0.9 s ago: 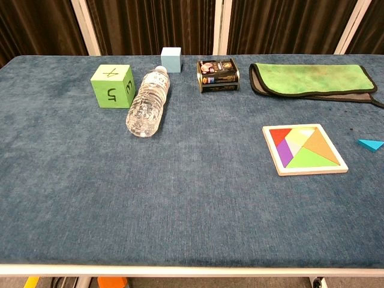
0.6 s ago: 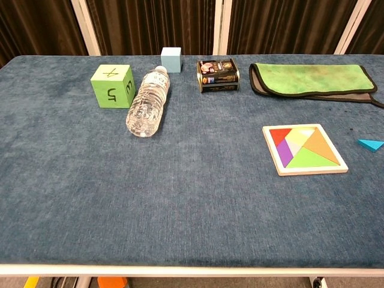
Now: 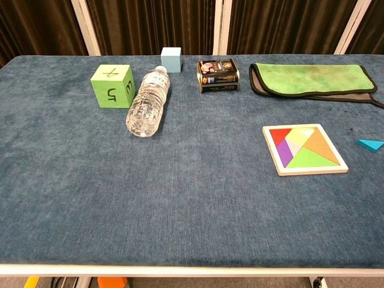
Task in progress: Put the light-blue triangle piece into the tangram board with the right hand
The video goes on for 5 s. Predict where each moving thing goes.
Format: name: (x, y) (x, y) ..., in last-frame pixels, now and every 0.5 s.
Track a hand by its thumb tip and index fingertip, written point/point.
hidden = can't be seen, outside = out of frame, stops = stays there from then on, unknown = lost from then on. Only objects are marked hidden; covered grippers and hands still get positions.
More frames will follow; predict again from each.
light-blue triangle piece: (371, 145) (371, 145) (371, 145) (371, 145) (371, 145) (371, 145) (372, 146) (373, 147) (373, 147) (370, 140) (350, 118)
right robot hand: outside outside (383, 144)/(358, 113) (383, 152)/(362, 125) (380, 157)/(362, 134) (376, 157)/(362, 139) (376, 157)/(366, 140) (376, 156)/(368, 142) (377, 156)/(370, 142) (374, 149)/(367, 135) (355, 127)/(347, 113)

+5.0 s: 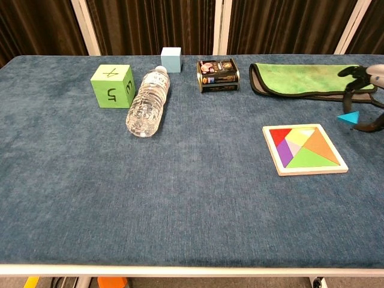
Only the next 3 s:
light-blue triangle piece: (350, 118) (321, 122) (316, 127) (314, 126) (309, 126) (308, 128) (306, 129)
right robot hand: (355, 127)/(347, 113) (325, 131)/(319, 117) (319, 134)/(314, 121) (316, 133)/(313, 121) (311, 134)/(308, 121) (310, 135)/(307, 123) (308, 136)/(305, 124)

